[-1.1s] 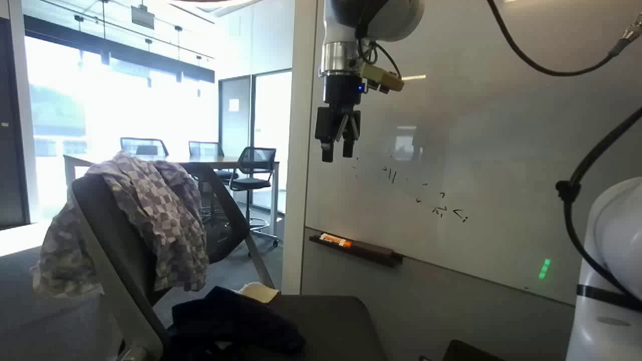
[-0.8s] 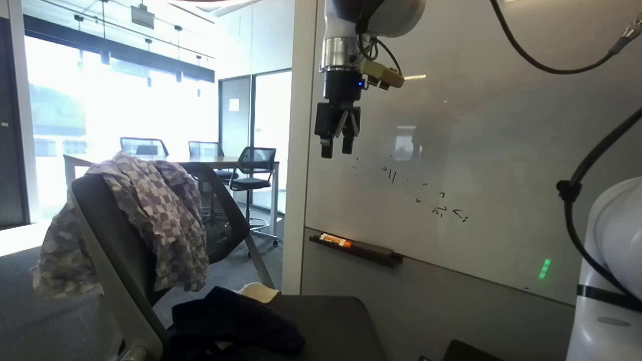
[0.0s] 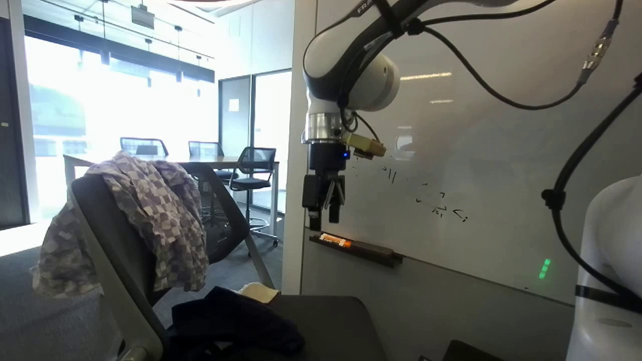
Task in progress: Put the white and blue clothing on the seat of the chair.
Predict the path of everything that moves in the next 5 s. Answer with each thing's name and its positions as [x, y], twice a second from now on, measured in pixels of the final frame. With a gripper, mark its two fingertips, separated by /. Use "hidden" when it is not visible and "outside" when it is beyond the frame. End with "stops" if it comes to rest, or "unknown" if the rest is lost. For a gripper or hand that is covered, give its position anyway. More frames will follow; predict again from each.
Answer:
white and blue checkered clothing: [131, 222] [131, 222] [131, 222] [131, 222] [131, 222] [131, 222] [131, 222] [134, 221] [137, 216] [157, 205] [198, 190]
gripper: [335, 222]/[318, 230] [263, 242]/[239, 255] [196, 218]/[163, 234] [165, 199]/[131, 213] [168, 200]/[143, 217] [168, 215]/[142, 231] [158, 212]/[134, 229] [154, 227]/[146, 233] [163, 230]/[161, 231] [206, 181]/[205, 182] [250, 132]/[248, 133]

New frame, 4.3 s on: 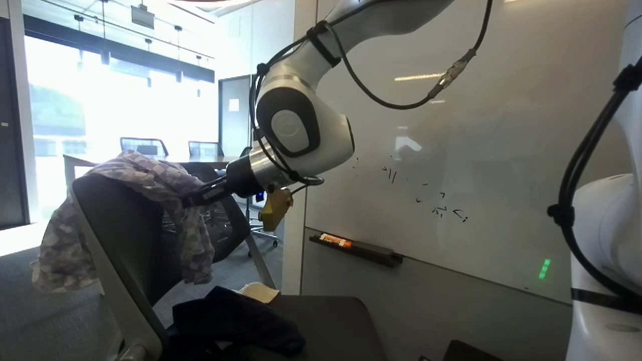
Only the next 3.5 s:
white and blue checkered clothing: [138, 213] [179, 197] [220, 181] [262, 171] [318, 238] [296, 302] [287, 321] [285, 328]
gripper: [185, 203]/[183, 204] [228, 155]/[227, 156] [270, 105]/[268, 106] [297, 91]/[295, 91] [311, 151]/[310, 151] [305, 243]/[304, 244] [292, 320]/[291, 321] [287, 284]/[276, 293]

